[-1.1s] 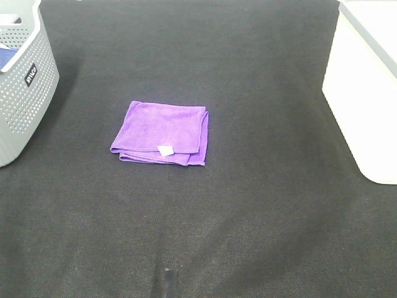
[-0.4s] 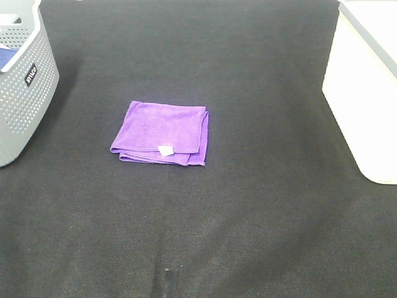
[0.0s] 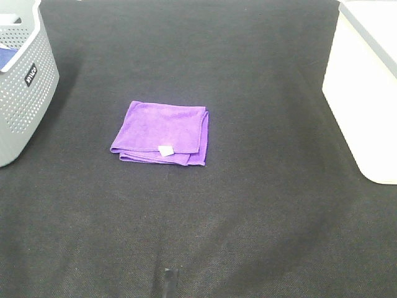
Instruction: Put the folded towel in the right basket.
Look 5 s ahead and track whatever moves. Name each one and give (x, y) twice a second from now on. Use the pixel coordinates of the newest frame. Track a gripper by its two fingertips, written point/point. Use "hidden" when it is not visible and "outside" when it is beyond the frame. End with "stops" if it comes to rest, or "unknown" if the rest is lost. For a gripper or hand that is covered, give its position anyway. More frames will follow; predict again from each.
black robot gripper: outside outside outside outside outside outside outside (238, 57)/(289, 77) (196, 87)/(231, 109) (189, 104)/(214, 118) (181, 120)/(197, 126)

